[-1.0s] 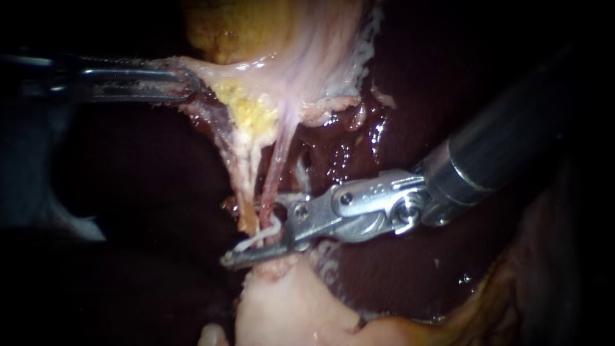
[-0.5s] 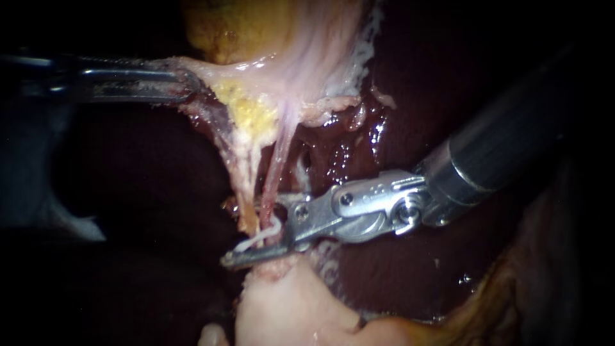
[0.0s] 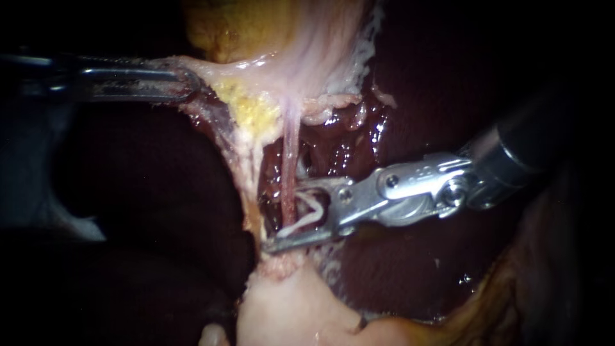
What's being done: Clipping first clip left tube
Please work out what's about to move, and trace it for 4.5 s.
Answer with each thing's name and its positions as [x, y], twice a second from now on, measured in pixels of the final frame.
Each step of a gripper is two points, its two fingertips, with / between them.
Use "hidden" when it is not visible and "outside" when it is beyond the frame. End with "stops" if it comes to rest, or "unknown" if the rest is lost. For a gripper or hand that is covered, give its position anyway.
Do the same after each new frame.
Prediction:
white surgical clip: [301, 211] [350, 195] [359, 202] [334, 221] [309, 217] [299, 205] [285, 210] [264, 227] [247, 244] [240, 269]
yellowish-white tube (duct): [249, 196] [249, 196] [249, 196] [249, 196] [249, 196] [249, 196] [247, 195] [245, 198] [242, 202] [239, 212]
pink tube (artery): [289, 178] [291, 178] [291, 178] [291, 178] [291, 178] [291, 178] [288, 176] [285, 178] [283, 182] [283, 191]
right gripper: [266, 189]/[264, 248] [311, 173]/[312, 231] [322, 178]/[320, 236] [294, 198]/[294, 259] [270, 194]/[270, 254] [263, 183]/[262, 240] [250, 189]/[249, 244] [227, 207]/[228, 262] [211, 223]/[211, 278] [202, 249]/[204, 307]

